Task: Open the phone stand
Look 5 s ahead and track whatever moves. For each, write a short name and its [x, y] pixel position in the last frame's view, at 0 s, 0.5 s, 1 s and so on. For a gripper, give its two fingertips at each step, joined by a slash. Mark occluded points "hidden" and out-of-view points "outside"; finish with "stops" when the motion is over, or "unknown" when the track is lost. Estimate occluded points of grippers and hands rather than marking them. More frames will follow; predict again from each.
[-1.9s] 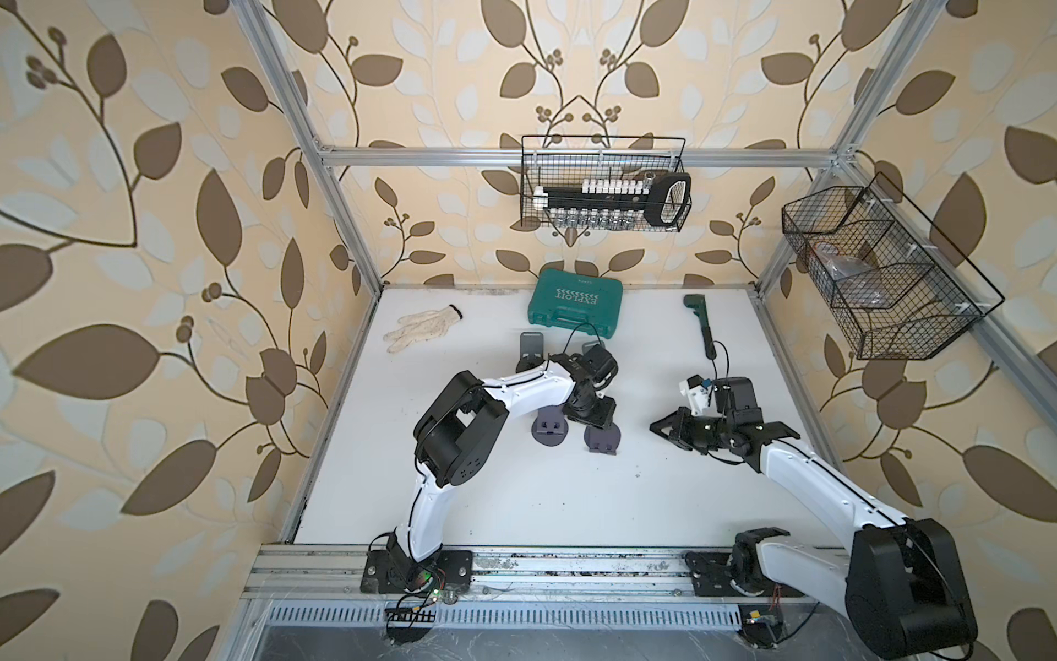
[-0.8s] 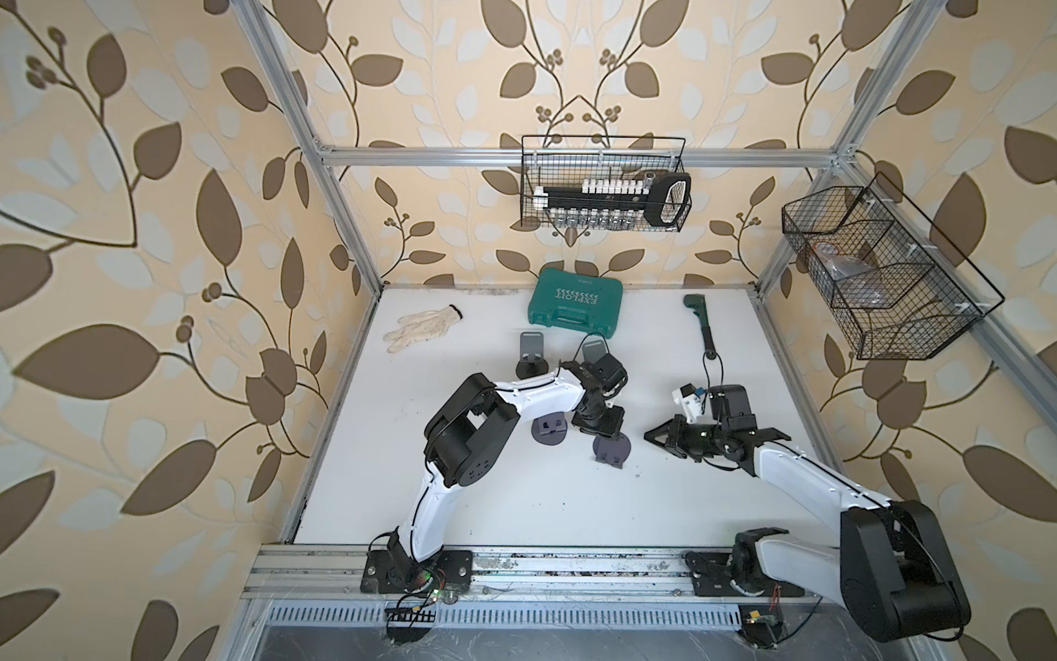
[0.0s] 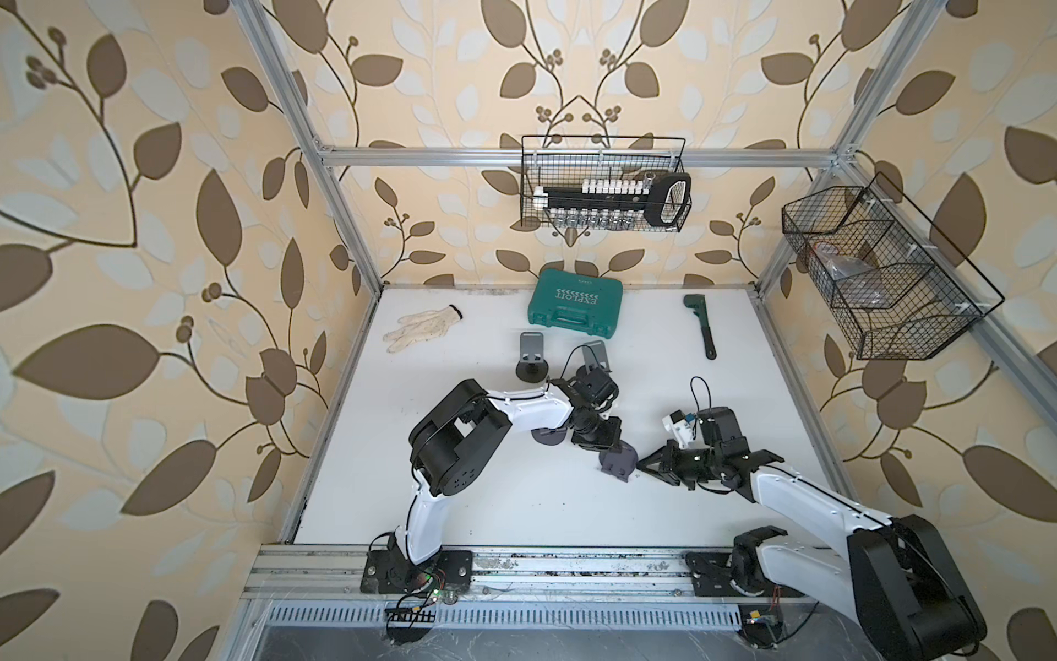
purple folding phone stand: [618, 459] [625, 464] [633, 468] [624, 456] [617, 425] [619, 413] [620, 410] [617, 408] [612, 403] [604, 406] [600, 407]
robot's left gripper: [612, 451]/[620, 452] [623, 457]/[627, 457] [633, 461]/[636, 461] [623, 444]/[623, 444] [614, 414]/[615, 414] [617, 401]/[617, 401] [618, 399]/[618, 399] [617, 398]/[617, 397] [614, 393]/[614, 392] [608, 394]/[608, 394] [603, 392]/[604, 392]
robot's right gripper: [639, 466]/[640, 467] [630, 462]/[630, 462] [651, 450]/[652, 450] [670, 440]/[670, 440] [663, 422]/[663, 424] [645, 425]/[645, 428] [638, 421]/[638, 424] [621, 420]/[621, 422] [619, 416]/[619, 417] [611, 420]/[611, 421] [606, 421]/[606, 422]

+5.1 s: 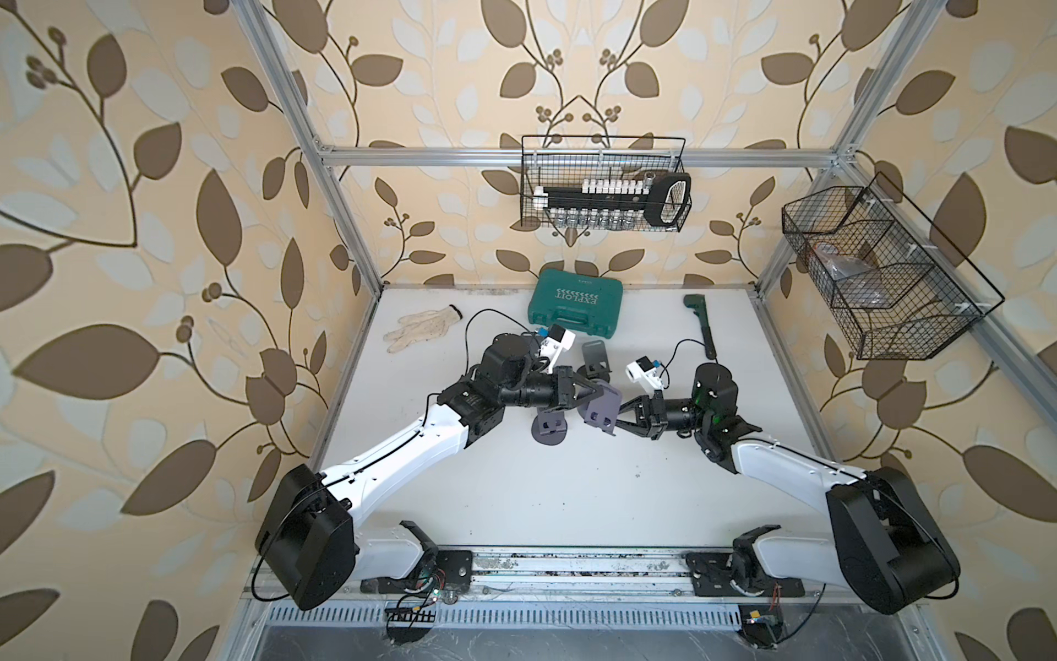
purple folding phone stand: [600, 407] [618, 347] [619, 359] [617, 369] [615, 369] [614, 369] [613, 369] [618, 372] [608, 372] [605, 379] [606, 385]
robot's left gripper: [603, 390]/[604, 390] [602, 326]/[602, 326] [616, 357]/[616, 357] [612, 354]/[613, 354] [611, 354]/[611, 354] [610, 353]/[611, 352] [609, 353]/[610, 353] [614, 356]/[614, 356] [612, 348]/[612, 347] [607, 357]/[607, 357] [607, 365]/[607, 365]
robot's right gripper: [606, 420]/[605, 421] [608, 449]/[608, 450] [641, 382]/[643, 387] [641, 385]/[643, 391] [647, 380]/[648, 385] [636, 385]/[637, 388] [632, 382]/[633, 386] [626, 366]/[626, 369] [605, 375]/[605, 375] [599, 387]/[599, 387] [598, 398]/[598, 399]

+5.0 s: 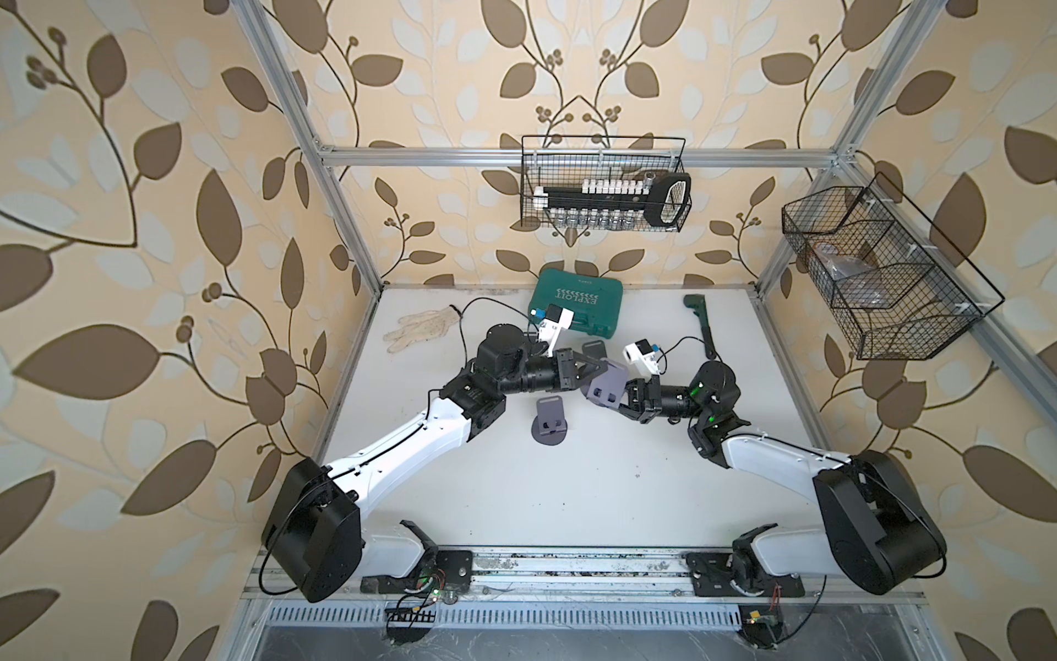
purple folding phone stand: [606, 385] [608, 387] [610, 386] [611, 385] [612, 386] [614, 389] [620, 403] [627, 417] [626, 425] stops
robot's left gripper: [607, 365]/[607, 365] [607, 366]/[607, 367] [607, 358]/[607, 358] [607, 356]/[608, 356] [608, 362]/[608, 362] [608, 356]/[609, 356] [628, 354]/[628, 354] [645, 402]/[646, 402] [630, 408]/[630, 409] [615, 403]/[624, 408] [571, 341]/[600, 347]
robot's right gripper: [598, 398]/[598, 399] [600, 404]/[600, 404] [604, 406]/[604, 407] [605, 407]/[605, 408] [606, 410]/[606, 411] [614, 401]/[615, 403] [663, 408]/[666, 413] [687, 402]/[690, 407] [686, 402]/[689, 408] [686, 399]/[689, 404] [693, 365]/[700, 368]

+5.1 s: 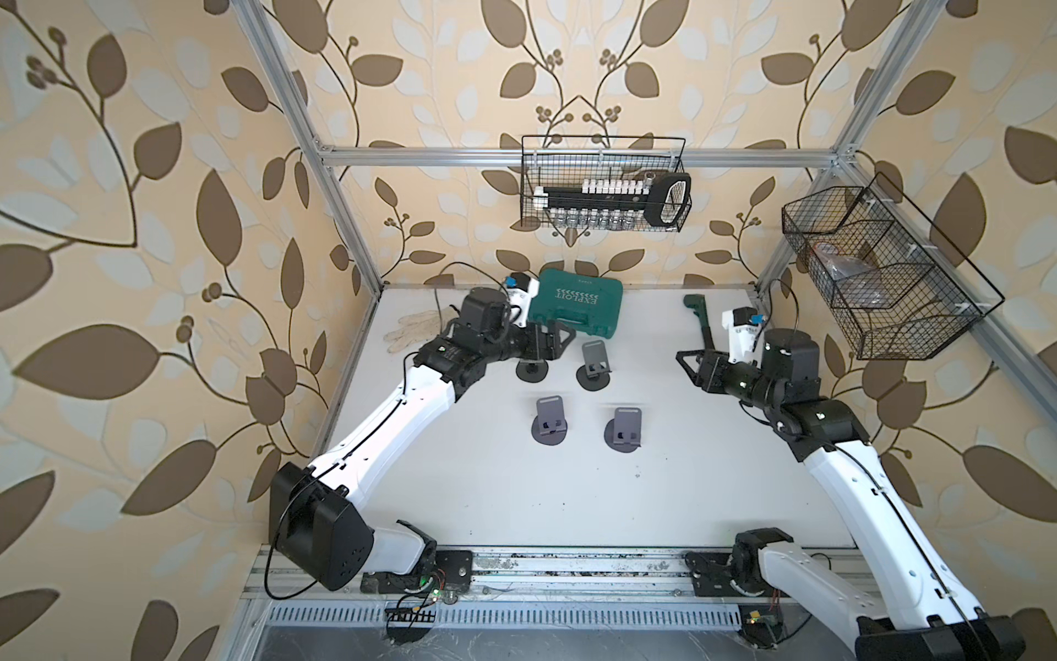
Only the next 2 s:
robot's left gripper: [539, 332]/[572, 334] [428, 384]/[466, 376] [434, 393]/[471, 391] stops
robot's right gripper: [680, 355]/[698, 357] [685, 362]/[727, 364] [700, 371]/[741, 377] [680, 375]/[720, 374] [680, 374]/[720, 373]

